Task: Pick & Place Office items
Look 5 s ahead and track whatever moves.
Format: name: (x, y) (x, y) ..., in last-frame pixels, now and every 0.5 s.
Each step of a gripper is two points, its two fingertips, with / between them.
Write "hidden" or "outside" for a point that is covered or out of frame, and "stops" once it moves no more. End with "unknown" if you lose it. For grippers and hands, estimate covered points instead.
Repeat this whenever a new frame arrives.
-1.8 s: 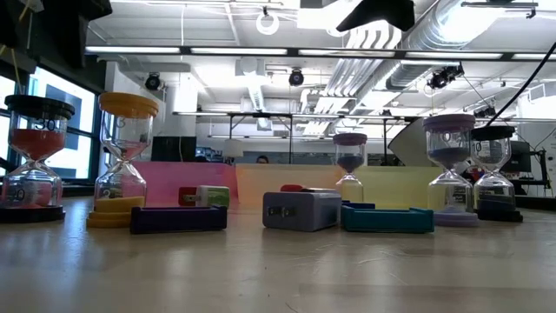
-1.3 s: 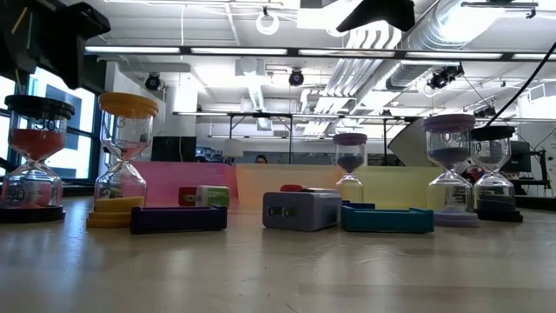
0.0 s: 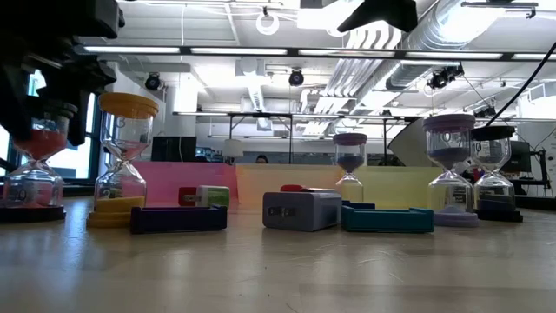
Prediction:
black hourglass with red sand: (36, 159) (46, 155) (109, 63) hidden hidden hidden hidden hidden hidden hidden hidden
robot's left gripper: (82, 144)/(36, 140) (86, 136)/(52, 131) (133, 46)/(118, 32) outside outside outside outside outside outside outside outside
robot's right gripper: outside/(339, 30) outside/(339, 29) outside/(327, 4) outside outside outside outside outside outside outside outside

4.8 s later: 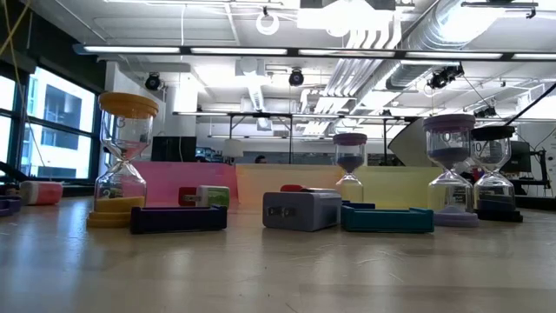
black hourglass with red sand: hidden hidden (371, 143) (372, 153) (371, 168) (365, 177) stops
robot's right gripper: outside (374, 34)/(385, 48) (368, 97)/(379, 102) (370, 133)/(381, 134) (368, 157)/(379, 157) (361, 166)/(372, 166) (353, 167)/(372, 166) (348, 128)/(369, 133) (357, 4)/(362, 41) outside outside

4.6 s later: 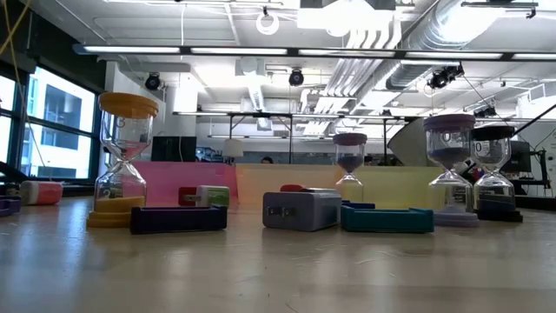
robot's left gripper: outside outside outside outside (13, 22)/outside (62, 45)/(106, 30) (10, 105)/(70, 102) outside/(37, 148) outside/(24, 191) outside/(53, 196) outside/(62, 196)

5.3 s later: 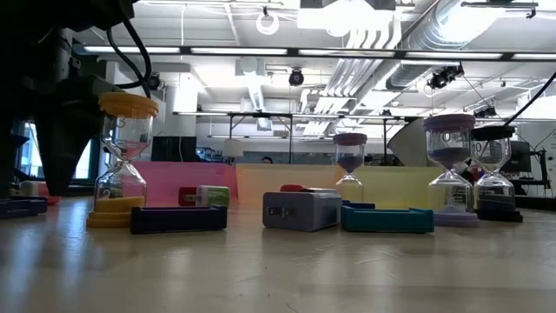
purple plastic holder: (17, 207) (13, 207) (11, 206) (24, 192) (84, 121) (176, 67) (211, 100) (246, 132) (267, 160) (265, 178) (261, 189)
robot's left gripper: outside/(54, 196) outside/(27, 231) outside/(12, 235) (5, 209)/(25, 210) (104, 127)/(120, 117) (214, 72)/(224, 61) (264, 106)/(271, 99) (265, 147)/(271, 144) (271, 160)/(277, 157) (266, 181)/(272, 179) (263, 188)/(272, 187)

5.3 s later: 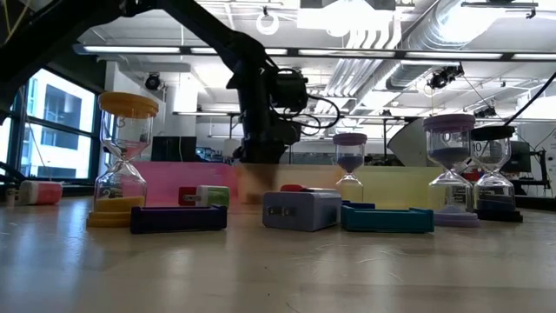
robot's left gripper: (261, 188)/(269, 186) (248, 167)/(256, 165) (235, 128)/(243, 124) (204, 85)/(211, 75) (169, 45)/(171, 30) (120, 11)/outside (108, 9)/outside (130, 2)/outside (133, 13)/(115, 2) (124, 18)/(106, 7) (129, 21)/(112, 12)
robot's right gripper: outside outside outside outside outside/(436, 20) outside/(468, 31) (475, 73)/(500, 88) (462, 103)/(493, 114) (468, 132)/(497, 136) (474, 158)/(500, 156) (481, 157)/(499, 156)

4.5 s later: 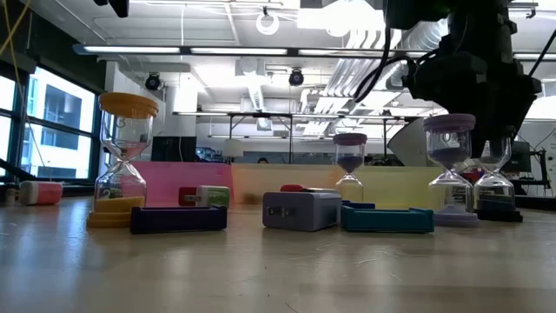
black hourglass with blue sand: (494, 174) (494, 173) (485, 135) (462, 94) (430, 115) (397, 136) (385, 153) (388, 168) (389, 177) stops
robot's left gripper: (124, 18)/(106, 7) (129, 21)/(112, 12) (132, 30)/(117, 24) (126, 37)/(112, 31) (125, 37)/(111, 32) (118, 36)/(107, 30) (110, 33)/(100, 26) (112, 34)/(105, 27) (116, 34)/(110, 27) stops
robot's right gripper: (474, 158)/(500, 156) (481, 157)/(499, 156) (485, 133)/(505, 135) (428, 38)/(446, 49) (399, 60)/(415, 66) (388, 118)/(401, 118) (377, 138)/(389, 137) (386, 162)/(397, 160) (388, 170)/(400, 169) (386, 168)/(401, 166) (382, 134)/(400, 137)

